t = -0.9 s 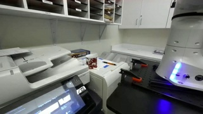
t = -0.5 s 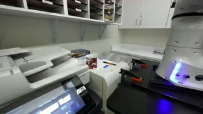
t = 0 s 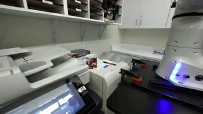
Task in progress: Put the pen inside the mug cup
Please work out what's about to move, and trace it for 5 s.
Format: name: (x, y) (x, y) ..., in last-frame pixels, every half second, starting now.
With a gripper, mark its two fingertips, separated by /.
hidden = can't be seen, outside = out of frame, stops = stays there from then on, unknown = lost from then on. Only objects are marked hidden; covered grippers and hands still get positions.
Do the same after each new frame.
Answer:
orange and black pen: (109, 63) (109, 63) (109, 63) (109, 63) (109, 63) (110, 63) (111, 62) (112, 62) (114, 63) stops
gripper: (113, 20)/(105, 17) (113, 38)/(108, 38) (114, 46)/(109, 47) (113, 48)/(108, 49) (111, 58)/(107, 60) (110, 63)/(108, 65) (108, 64)/(108, 64) (111, 60)/(109, 62) (111, 58)/(106, 61) (114, 58)/(109, 60) (116, 59)/(112, 62)

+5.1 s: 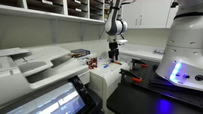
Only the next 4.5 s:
orange and black pen: (116, 63) (115, 63) (115, 63) (115, 62) (113, 57) (109, 53) (104, 49) (100, 50) (95, 56) (92, 60)
gripper: (116, 60)/(113, 62) (116, 62)/(114, 64) (115, 63)/(115, 63) (115, 62)/(114, 62) (114, 57)/(113, 57) (109, 54)/(108, 54) (106, 50)/(104, 49) (100, 51)/(98, 50) (96, 53)/(95, 52) (96, 54)/(91, 50)

